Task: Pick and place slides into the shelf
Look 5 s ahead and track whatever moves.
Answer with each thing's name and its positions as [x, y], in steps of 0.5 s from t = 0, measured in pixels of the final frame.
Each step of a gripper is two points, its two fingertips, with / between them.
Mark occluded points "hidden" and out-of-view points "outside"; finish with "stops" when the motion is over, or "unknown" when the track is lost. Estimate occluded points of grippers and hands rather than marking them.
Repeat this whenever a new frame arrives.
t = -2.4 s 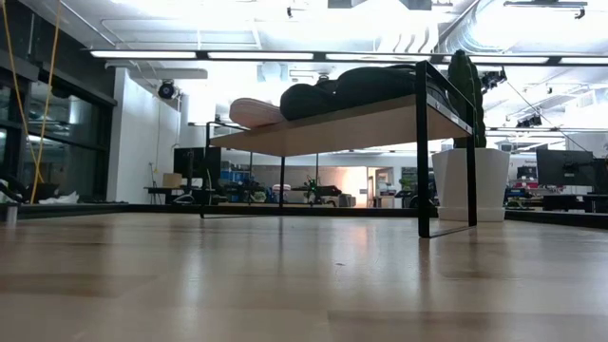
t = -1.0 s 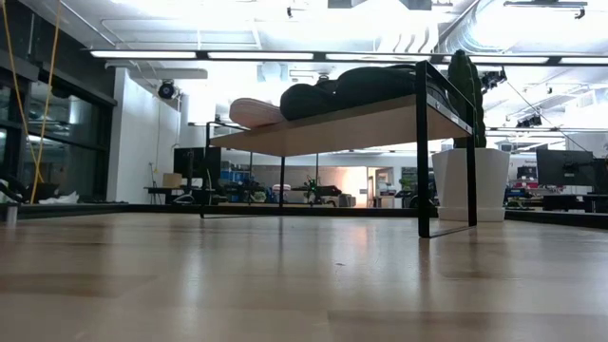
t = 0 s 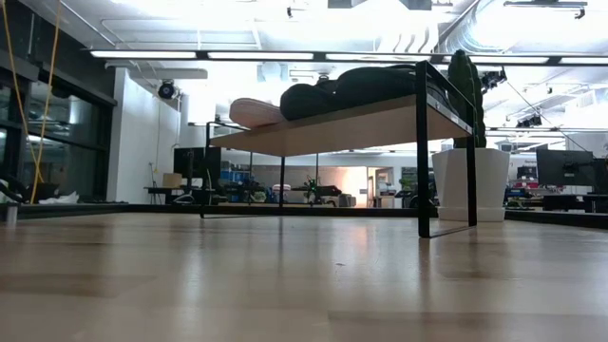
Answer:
pink slide sandal: hidden hidden [290, 0] [274, 5] [263, 48] [263, 58] [268, 66] [264, 82] [263, 87] [262, 93] [258, 94]
robot's right gripper: outside outside outside [323, 30]/[322, 29] [307, 71]/[306, 70] [306, 79]/[305, 79] [311, 87]/[310, 86] [302, 111]/[302, 110] [308, 113]/[307, 112] [306, 115]/[306, 114] [299, 124]/[298, 123]

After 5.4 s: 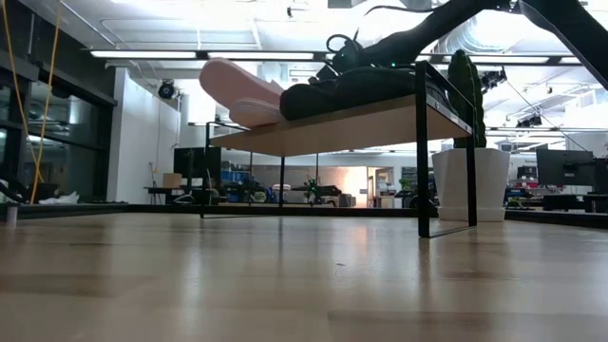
pink slide sandal: [255, 93] [257, 94] [258, 95] [260, 103] [261, 109] [259, 112] [257, 116] stops
robot's right gripper: [297, 123]/[297, 122] [301, 126]/[300, 125] [304, 129]/[302, 127] [307, 134]/[303, 130] [310, 138]/[303, 130] [313, 128]/[307, 121] [322, 132]/[315, 126] [322, 106]/[316, 101] [301, 87]/[295, 84] [296, 88]/[295, 87] [295, 87]/[295, 87]

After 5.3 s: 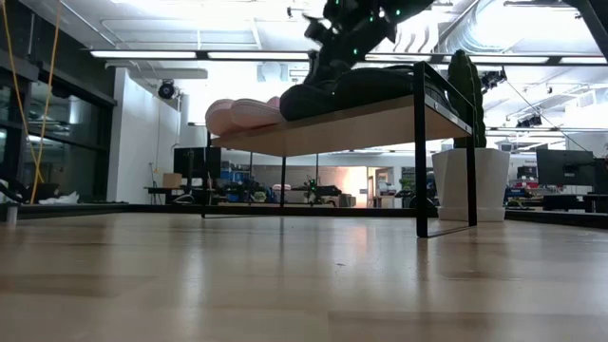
robot's right gripper: [296, 95]/[296, 95] [293, 102]/[293, 102] [289, 114]/[289, 114] [290, 115]/[290, 115] [293, 100]/[293, 100] [299, 54]/[299, 54] outside outside outside outside outside

